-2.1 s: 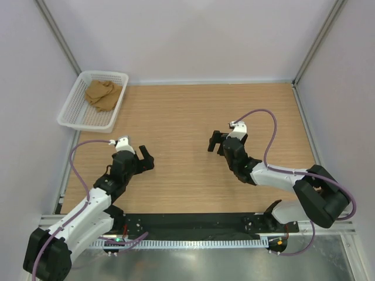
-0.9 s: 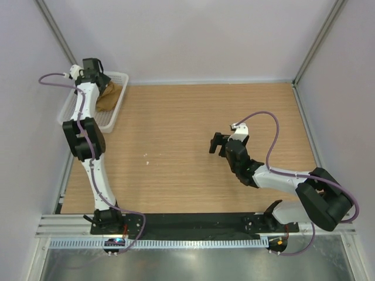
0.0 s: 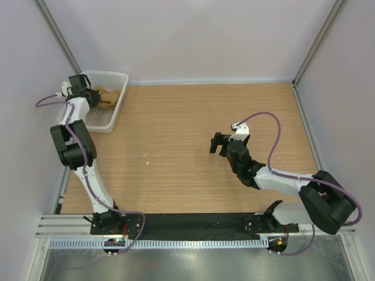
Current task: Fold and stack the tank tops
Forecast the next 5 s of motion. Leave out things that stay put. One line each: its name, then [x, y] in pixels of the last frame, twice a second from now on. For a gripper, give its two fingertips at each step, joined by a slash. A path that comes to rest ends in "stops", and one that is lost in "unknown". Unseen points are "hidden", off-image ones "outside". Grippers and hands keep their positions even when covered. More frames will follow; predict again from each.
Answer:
tan tank top: [105, 97] [120, 102] [162, 141] [188, 149] [188, 149] [188, 149] [192, 149] [202, 152] [209, 155] stops
robot's left gripper: [99, 98]/[99, 98] [98, 87]/[99, 87] [149, 118]/[149, 118] [160, 136]/[178, 127] [144, 152]/[160, 142] [153, 152]/[167, 144] [156, 150]/[170, 145] [179, 146]/[194, 144] [177, 159]/[190, 157] [170, 156]/[177, 154] [177, 166]/[187, 164]
robot's right gripper: [212, 139]/[231, 140] [211, 141]/[230, 141] [211, 140]/[230, 140] [211, 142]/[223, 140] [196, 150]/[206, 146] [195, 150]/[205, 148] [210, 153]/[210, 153] [228, 145]/[228, 145] [234, 145]/[234, 145] stops

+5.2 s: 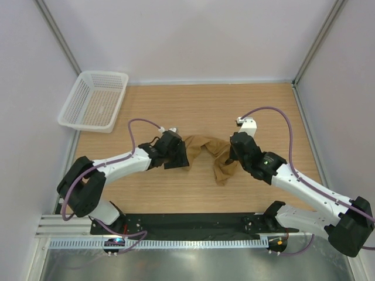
tan tank top: [209, 155] [212, 155] [208, 161] [203, 171] [197, 174] stops
robot's left gripper: [178, 166]/[189, 164] [185, 158]/[186, 158] [161, 121]/[161, 121] [146, 142]/[147, 142] [146, 149]/[157, 143] [145, 158]/[156, 152] [145, 158]/[155, 151] [144, 159]/[155, 153] [142, 163]/[153, 157] [144, 167]/[152, 162] [148, 163]/[148, 162]
robot's right gripper: [233, 147]/[233, 147] [236, 146]/[236, 146] [245, 121]/[245, 121] [244, 134]/[244, 134] [226, 137]/[234, 138] [219, 167]/[223, 167] [215, 167]/[221, 168] [215, 167]/[216, 167] [219, 160]/[219, 160] stops

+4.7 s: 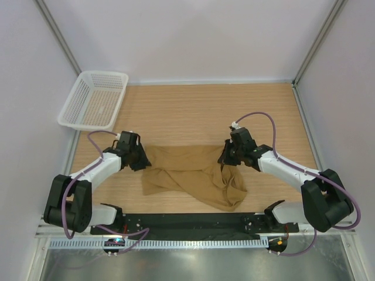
tan tank top: [197, 173] [197, 172] [198, 171] [198, 168] [192, 160] [195, 164] [195, 164] [195, 164] [194, 160] [194, 169] [195, 180]
robot's left gripper: [146, 166]/[150, 164] [147, 160]/[147, 160] [144, 149]/[144, 149] [142, 149]/[143, 149] [144, 137]/[145, 136] [149, 155]/[149, 155] [149, 155]/[149, 155] [148, 153]/[148, 153] [143, 137]/[143, 137] [137, 136]/[137, 135] [127, 136]/[127, 136]
robot's right gripper: [219, 161]/[219, 161] [220, 161]/[220, 161] [222, 153]/[222, 153] [223, 148]/[223, 148] [221, 140]/[221, 140] [220, 161]/[221, 161] [213, 166]/[217, 167] [217, 166]/[217, 166] [224, 143]/[225, 143] [233, 140]/[233, 140] [247, 142]/[247, 142]

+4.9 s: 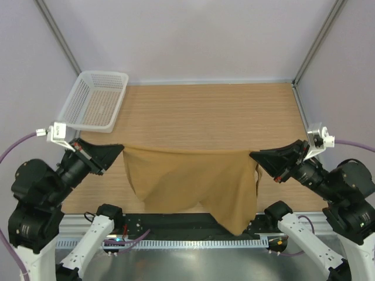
tan tank top: [195, 183] [192, 163] [192, 163] [192, 163] [195, 163] [198, 163] [198, 163] [204, 162] [206, 162] [206, 162] [205, 159]
robot's left gripper: [123, 142]/[123, 142] [149, 119]/[159, 111] [146, 135]/[158, 127] [145, 154]/[156, 147] [146, 155]/[156, 149] [144, 157]/[154, 151] [144, 155]/[154, 150] [144, 155]/[154, 150] [145, 160]/[155, 155] [152, 153]/[160, 150] [160, 149]/[161, 149]
robot's right gripper: [251, 149]/[251, 149] [217, 117]/[229, 119] [230, 123]/[240, 126] [237, 151]/[248, 154] [251, 144]/[251, 144] [251, 136]/[264, 140] [249, 146]/[253, 148] [260, 145]/[260, 145] stops

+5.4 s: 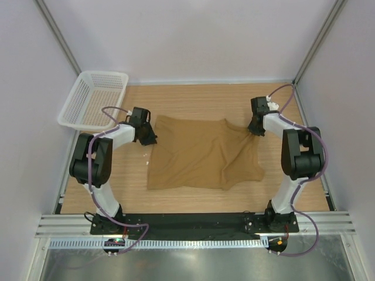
tan tank top: [203, 153] [200, 139] [200, 139] [200, 139] [200, 139] [200, 139] [200, 140] [203, 143] [204, 141] stops
robot's left gripper: [155, 142]/[156, 142] [145, 135]/[157, 127] [131, 166]/[146, 154] [139, 175]/[149, 167] [142, 175]/[151, 168] [148, 177]/[156, 172] [151, 172]/[152, 172] [151, 172]/[151, 172] [153, 158]/[153, 158] [152, 150]/[152, 150] [152, 143]/[152, 143]
robot's right gripper: [255, 133]/[255, 133] [252, 117]/[262, 122] [230, 164]/[237, 166] [222, 171]/[229, 172] [219, 167]/[224, 168] [221, 167]/[221, 167] [222, 170]/[222, 170] [226, 173]/[227, 173] [222, 158]/[223, 158] [225, 153]/[225, 153] [224, 145]/[224, 145]

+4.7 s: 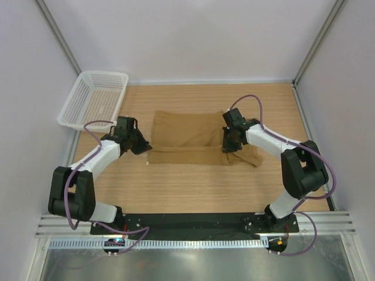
robot's left gripper: [151, 147]/[151, 147] [153, 141]/[153, 141] [147, 143]/[154, 137] [146, 157]/[154, 150] [147, 154]/[154, 149] [147, 154]/[154, 148] [148, 155]/[154, 149] [148, 155]/[155, 150] [147, 158]/[154, 153] [154, 157]/[154, 157] [151, 162]/[152, 162]
robot's right gripper: [225, 151]/[225, 151] [224, 143]/[224, 143] [228, 144]/[237, 145] [246, 151]/[257, 155] [254, 157]/[263, 164] [255, 155]/[258, 158] [260, 147]/[261, 147] [265, 143]/[275, 156] [265, 138]/[276, 150] [254, 140]/[263, 147] [232, 148]/[243, 152]

